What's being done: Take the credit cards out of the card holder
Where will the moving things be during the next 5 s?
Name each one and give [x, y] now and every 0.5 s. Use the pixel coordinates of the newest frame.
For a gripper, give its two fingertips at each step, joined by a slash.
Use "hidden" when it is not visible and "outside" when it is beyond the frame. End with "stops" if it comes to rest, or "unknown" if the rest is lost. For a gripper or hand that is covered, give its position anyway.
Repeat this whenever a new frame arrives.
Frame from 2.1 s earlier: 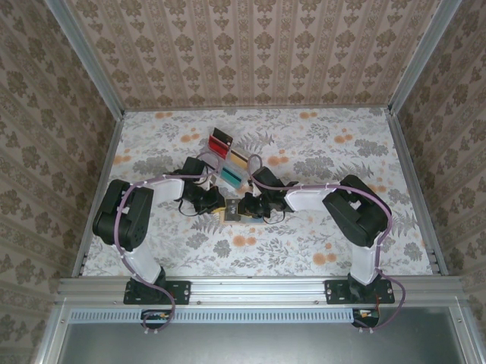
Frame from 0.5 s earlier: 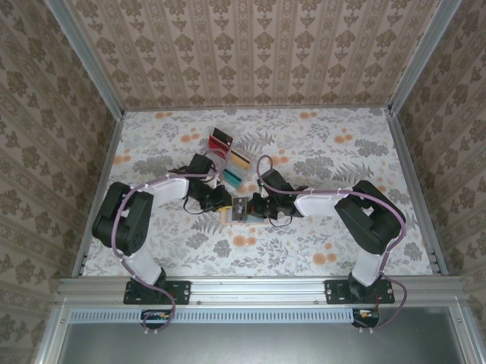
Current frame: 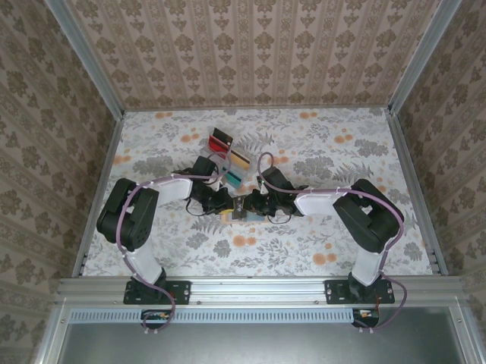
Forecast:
black credit card: [239, 208] [245, 206] [241, 185] [238, 165] [236, 158] [234, 147] [232, 144] [226, 136] [221, 132] stops
robot's left gripper: [231, 211]/[233, 210] [230, 210]/[234, 209] [223, 187]/[234, 179] [228, 166]/[233, 159] [231, 153]/[231, 153] [230, 144]/[230, 144] [226, 150]/[228, 145] [189, 185]/[202, 168] [183, 196]/[199, 179] [183, 199]/[199, 182] [184, 200]/[200, 183]
robot's right gripper: [243, 207]/[246, 208] [250, 206]/[250, 206] [255, 188]/[255, 188] [242, 163]/[243, 163] [242, 159]/[244, 161] [238, 156]/[240, 158] [240, 153]/[240, 153] [233, 142]/[234, 142] [228, 135]/[228, 135] [228, 132]/[228, 131] [229, 136]/[229, 136]

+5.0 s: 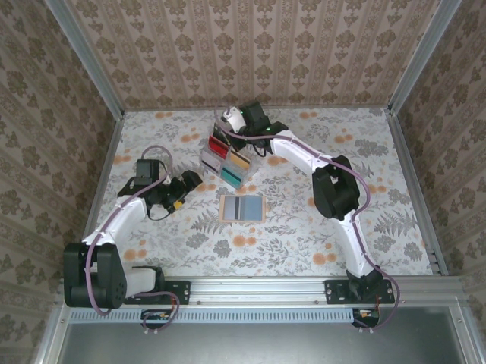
robot's left gripper: [184, 200]/[200, 183] [186, 200]/[201, 183] [185, 200]/[201, 184] [181, 200]/[197, 183] [181, 201]/[197, 184] [196, 202]/[209, 191] [219, 206]/[224, 202] [223, 208]/[228, 205] [224, 208]/[229, 205] [225, 208]/[230, 205] [229, 205]/[231, 204]
robot's right gripper: [229, 136]/[229, 136] [227, 137]/[231, 133] [227, 154]/[241, 148] [231, 208]/[246, 207] [238, 210]/[249, 210] [243, 210]/[251, 209] stops

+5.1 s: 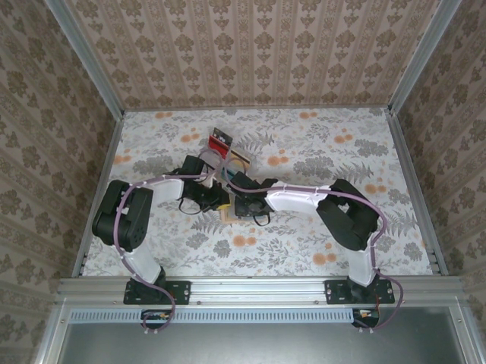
white credit card: [234, 208] [235, 207] [243, 207] [248, 208] [248, 208] [247, 207] [245, 206] [242, 206] [239, 203] [232, 186] [226, 169]
robot's left gripper: [230, 205]/[230, 204] [230, 206]/[237, 202] [239, 201]/[250, 195] [232, 202]/[243, 195] [232, 205]/[238, 202] [235, 207]/[240, 204] [237, 208]/[241, 205] [239, 207]/[240, 206] [229, 202]/[229, 202] [216, 178]/[216, 178] [218, 163]/[218, 163]
robot's right gripper: [242, 208]/[252, 208] [247, 197]/[264, 198] [258, 192]/[276, 195] [250, 195]/[262, 196] [250, 202]/[256, 203] [253, 208]/[258, 209] [251, 209]/[256, 209] [250, 209]/[255, 209] [252, 208]/[256, 209] [236, 183]/[250, 187] [230, 163]/[236, 169]

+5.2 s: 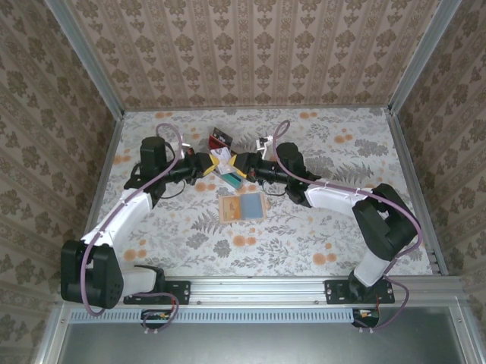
white credit card: [222, 161] [223, 165] [216, 161] hidden hidden hidden hidden hidden hidden [210, 158] [210, 158]
robot's left gripper: [217, 162]/[217, 162] [206, 177]/[214, 167] [172, 200]/[190, 184] [168, 201]/[186, 185] [169, 202]/[187, 186] stops
robot's right gripper: [229, 162]/[232, 166] [232, 167]/[232, 167] [223, 164]/[224, 164] [212, 163]/[213, 162] [209, 158]/[210, 157] [213, 159]/[213, 159] [212, 159]/[216, 154] [211, 160]/[220, 153] [213, 154]/[223, 149] [214, 158]/[220, 155] [214, 157]/[219, 154]

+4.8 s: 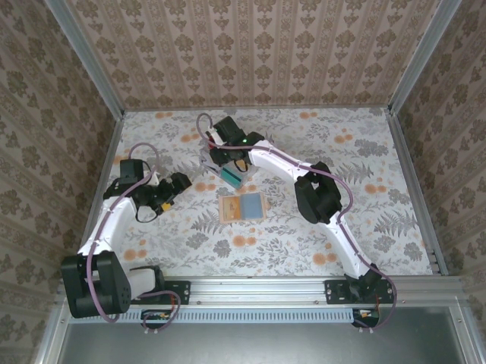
robot's left gripper: [173, 202]/[190, 186] [173, 202]/[190, 186] [173, 202]/[190, 186] [174, 202]/[190, 186] [175, 201]/[192, 186] [197, 205]/[213, 194] [221, 208]/[228, 205] [223, 208]/[225, 207] stops
robot's right gripper: [215, 156]/[218, 154] [215, 158]/[219, 156] [218, 160]/[218, 160] [215, 165]/[221, 160] [222, 170]/[236, 164] [240, 209]/[250, 209] [239, 206]/[244, 207] stops

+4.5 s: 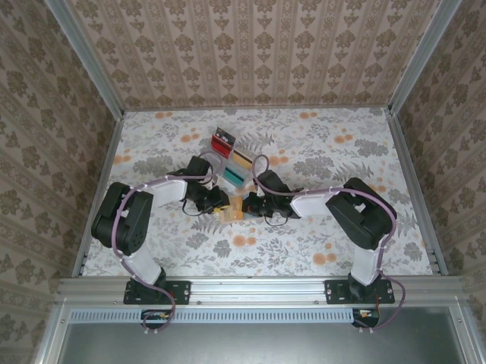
orange credit card: [235, 208] [235, 208] [237, 201] [244, 185] [247, 173] [245, 166] [241, 162] [241, 156] [240, 153] [239, 157] [239, 158]
robot's left gripper: [222, 209]/[227, 206] [223, 210]/[226, 209] [222, 209]/[225, 208] [225, 187]/[236, 181] [238, 171]/[243, 166] [241, 160]/[241, 160] [237, 156]/[237, 156] [205, 172]/[219, 160] [176, 187]/[199, 178] stops
robot's right gripper: [243, 209]/[243, 209] [240, 207]/[243, 208] [248, 203]/[248, 203] [256, 185]/[256, 185] [253, 171]/[253, 171] [251, 166]/[253, 169] [248, 165]/[249, 167] [252, 166]/[252, 166] [244, 155]/[244, 155] stops

